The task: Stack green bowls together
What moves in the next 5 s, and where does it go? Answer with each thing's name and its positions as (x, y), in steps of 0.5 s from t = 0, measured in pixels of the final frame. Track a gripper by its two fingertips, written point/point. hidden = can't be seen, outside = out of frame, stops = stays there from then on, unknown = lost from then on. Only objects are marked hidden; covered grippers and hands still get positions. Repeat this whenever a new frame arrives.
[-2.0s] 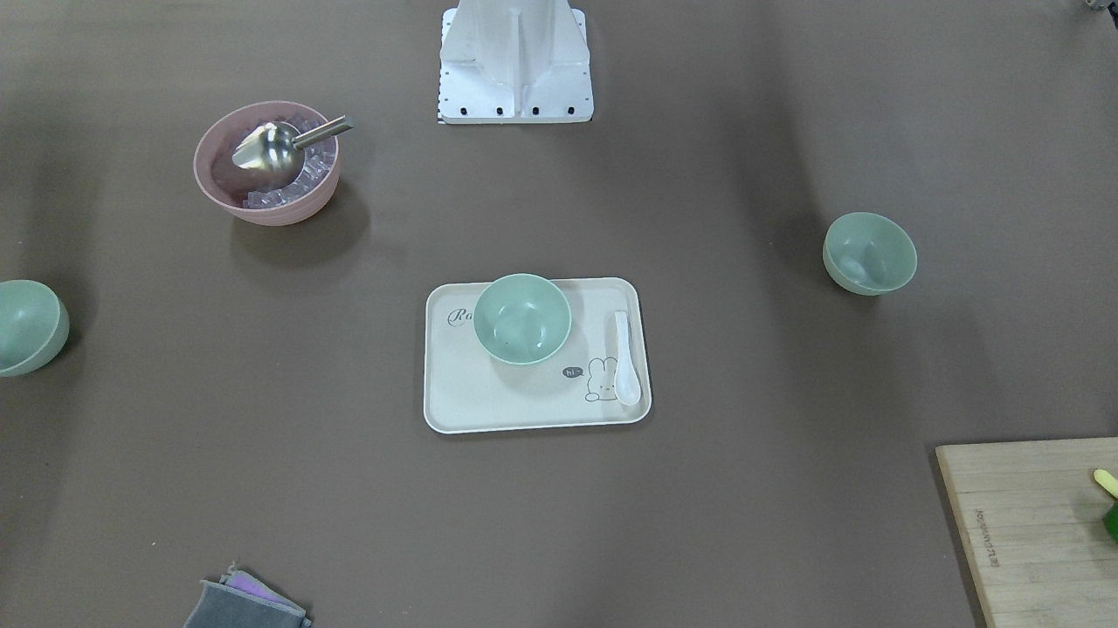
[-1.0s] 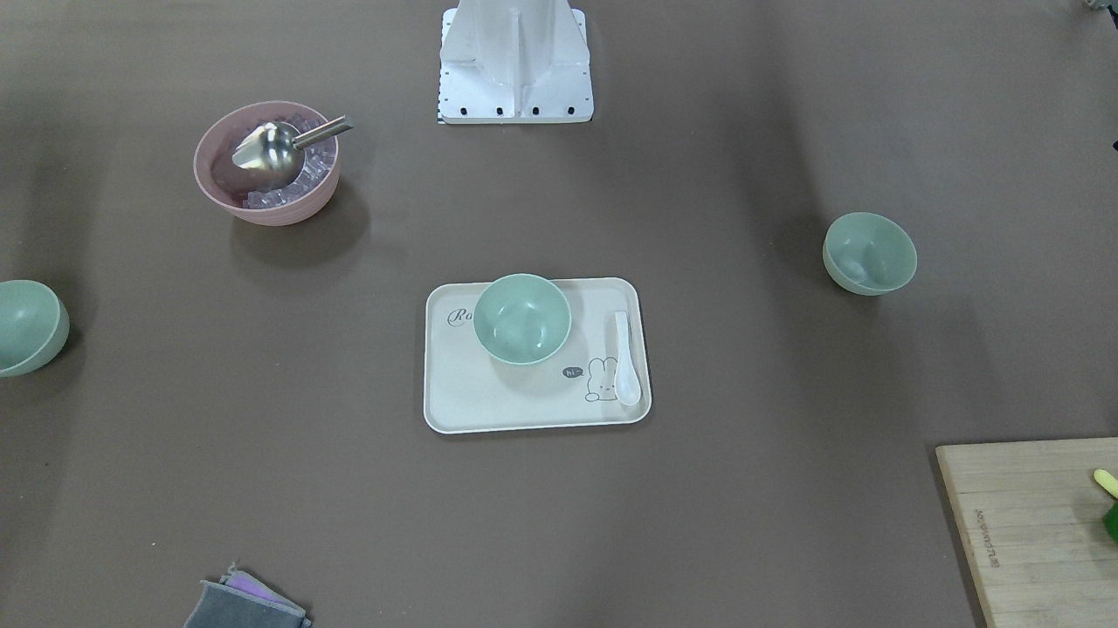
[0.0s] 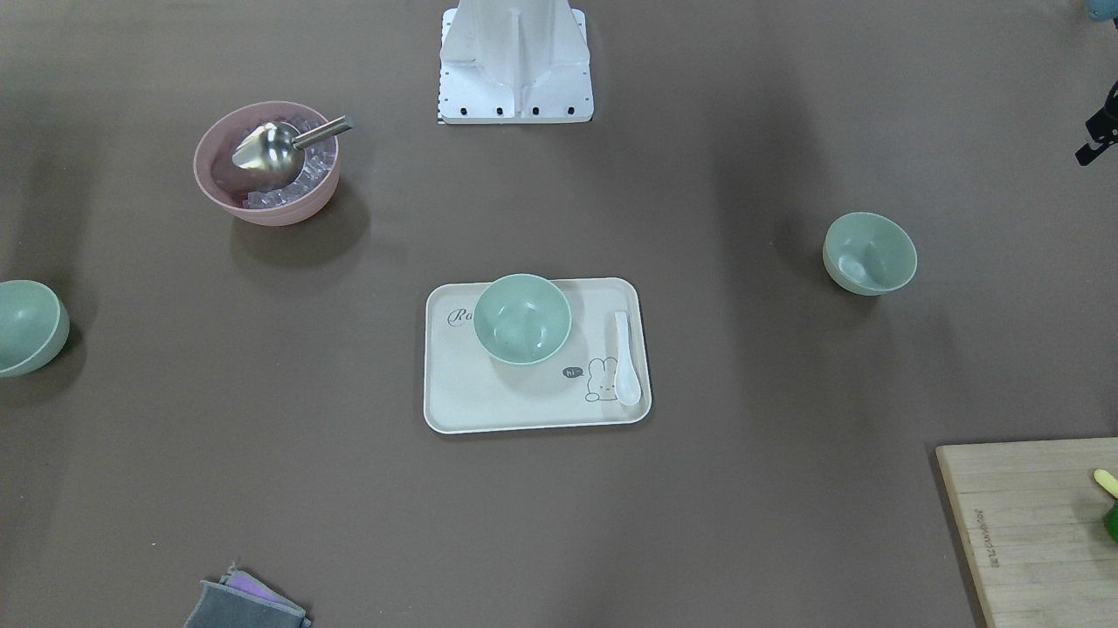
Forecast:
green bowl: (21, 328) (21, 328) (21, 328) (21, 328) (21, 328) (25, 332) (59, 334) (284, 312) (432, 303) (489, 309) (518, 313)
robot's left gripper: outside/(1084, 161) outside/(1085, 152) outside/(1081, 161) outside/(1080, 163) outside/(1079, 163) outside/(1079, 163) outside/(1076, 162) outside/(1072, 160) outside/(1072, 161) outside/(1060, 164) (1018, 201)/(964, 196)
robot's right gripper: outside outside outside (8, 312)/outside (30, 323)/outside (39, 328)/(6, 332) (57, 330)/(55, 330) (267, 306)/(265, 306) (445, 275)/(443, 274) (482, 275)/(479, 275) (506, 290)/(482, 285)

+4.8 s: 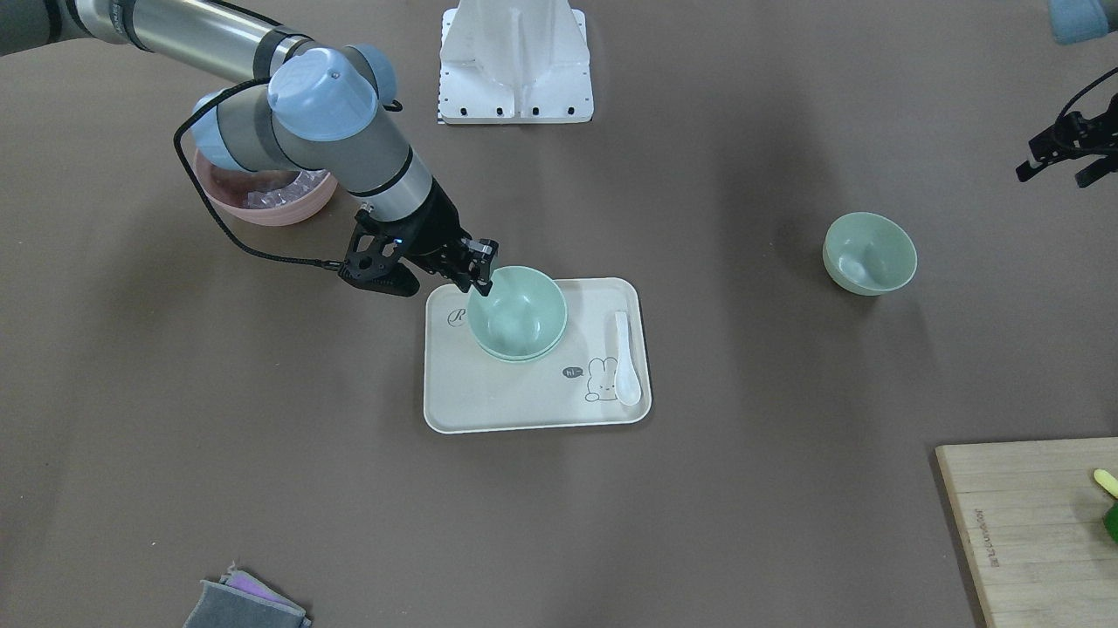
green bowl: (868, 253) (868, 253) (867, 253) (768, 249) (648, 240) (528, 232) (516, 257) (511, 279) (514, 289) (518, 299) (521, 307)
robot's left gripper: (1078, 182)/(1021, 176) (971, 228)/(919, 224) (918, 247)/(883, 245) (868, 253)/(866, 252) (707, 238)/(705, 238) (577, 227)/(575, 227) (568, 235)/(566, 235) (562, 277)/(559, 277) (616, 292)/(581, 293) (793, 246)/(734, 243) (1059, 208)/(988, 197)
robot's right gripper: (498, 283)/(483, 280) (499, 292)/(456, 284) (443, 292)/(393, 280) (320, 286)/(274, 273) (197, 272)/(154, 263) (120, 252)/(76, 247) (91, 239)/(46, 235) (85, 235)/(39, 232) (85, 236)/(39, 232) (72, 234)/(24, 232) (37, 223)/outside

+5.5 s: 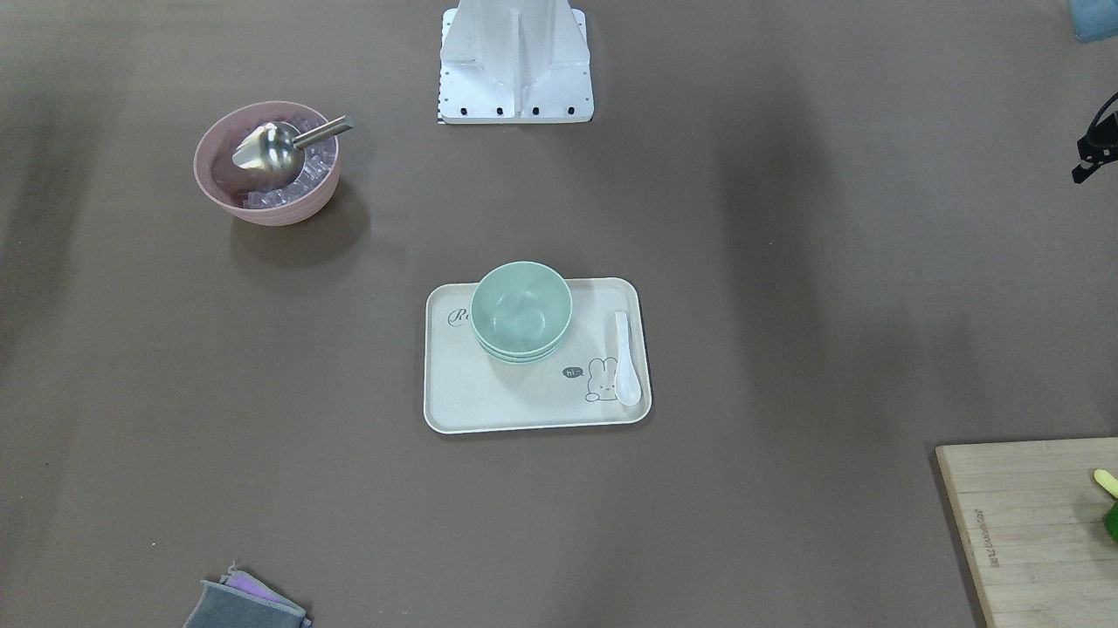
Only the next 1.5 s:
robot's left gripper: outside/(1080, 178) outside/(1087, 190) outside/(1098, 195) outside/(1103, 199)

